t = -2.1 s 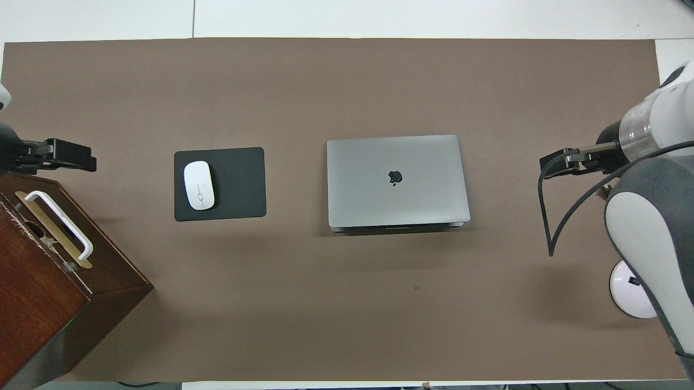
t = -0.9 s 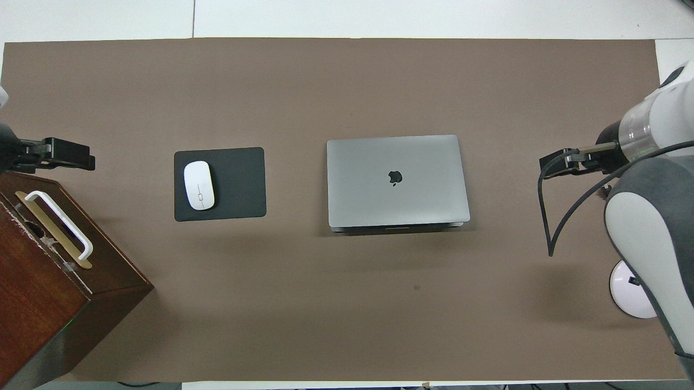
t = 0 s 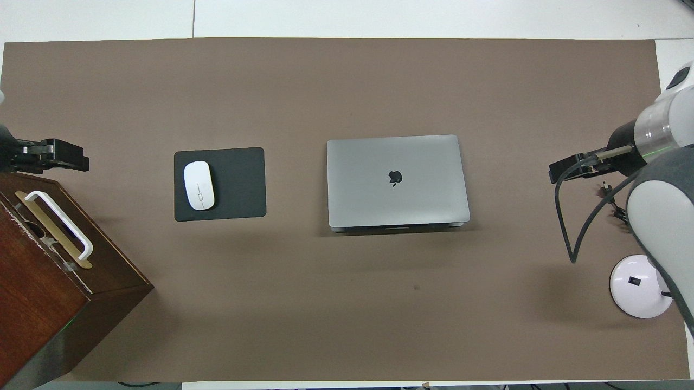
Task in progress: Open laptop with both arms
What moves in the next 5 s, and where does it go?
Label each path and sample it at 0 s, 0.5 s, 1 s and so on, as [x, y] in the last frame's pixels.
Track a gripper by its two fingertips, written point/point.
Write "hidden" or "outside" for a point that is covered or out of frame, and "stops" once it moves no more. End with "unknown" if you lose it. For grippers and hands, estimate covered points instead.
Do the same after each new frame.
robot's left gripper: [90, 174]/[44, 179] [69, 169]/[68, 169] [77, 152]/[77, 152] [128, 151]/[128, 151] [178, 177]/[178, 177] [217, 190]/[216, 190] [264, 214]/[264, 214] [306, 243]/[306, 243] [321, 247]/[321, 247] [329, 231]/[328, 231] [331, 221]/[331, 221]
robot's right gripper: [606, 167]/[554, 177] [579, 164]/[531, 178] [526, 168]/[484, 194] [495, 171]/[463, 206] [469, 190]/[444, 226] [460, 206]/[429, 235] [452, 203]/[427, 234] [442, 208]/[419, 240] stops

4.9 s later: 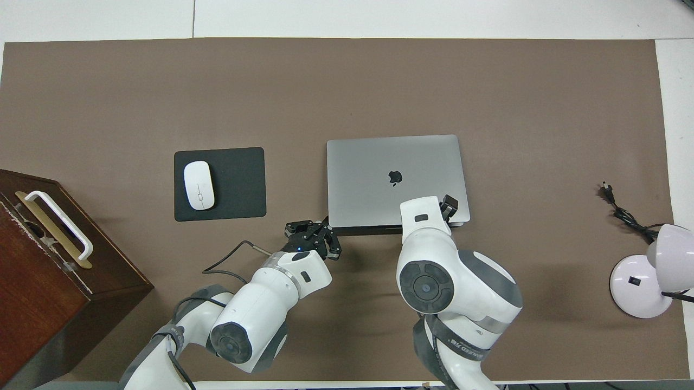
robot's right gripper: [442, 205]/[420, 237] [442, 205]/[420, 237] [441, 201]/[419, 232] [441, 193]/[419, 226] [440, 191]/[418, 223] [439, 190]/[417, 222] [438, 188]/[416, 221] [437, 179]/[415, 212] [441, 158]/[418, 192] [452, 135]/[425, 170] [470, 108]/[438, 144]

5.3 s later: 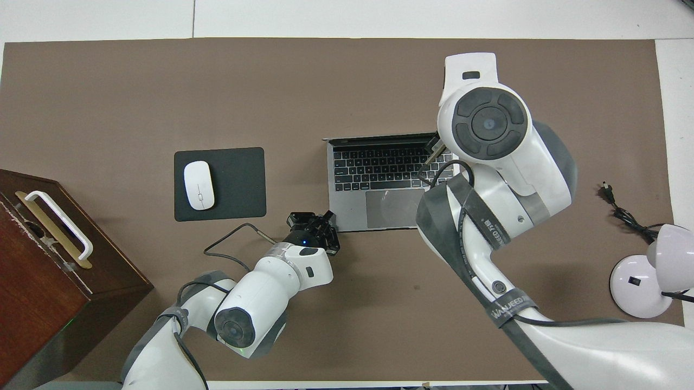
silver laptop: [396, 182] [397, 172] [397, 159] stops
robot's left gripper: [331, 217]/[330, 217] [331, 217]/[330, 217] [331, 217]/[330, 217] [331, 217]/[330, 217] [331, 217]/[330, 217] [332, 216]/[332, 216] [327, 219]/[326, 219] [320, 225]/[319, 225] [288, 230]/[287, 230] [235, 245]/[234, 245] [155, 244]/[148, 242]
robot's right gripper: [477, 99]/[443, 133] [491, 82]/[454, 115] [483, 67]/[447, 99] [483, 77]/[446, 106] [521, 107]/[476, 137] [553, 164]/[499, 184] [574, 203]/[519, 219] [583, 196]/[530, 208] [595, 184]/[540, 193] [605, 181]/[550, 188] [604, 180]/[549, 187]

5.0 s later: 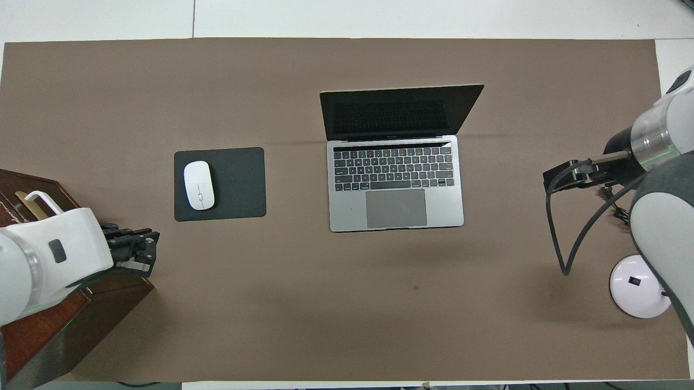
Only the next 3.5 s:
robot's left gripper: [160, 244]/[154, 242] [120, 251]/[74, 240] [45, 240]/outside [45, 191]/outside [67, 188]/[13, 188] [59, 194]/[3, 194] [73, 201]/[18, 201] [76, 195]/[21, 198]

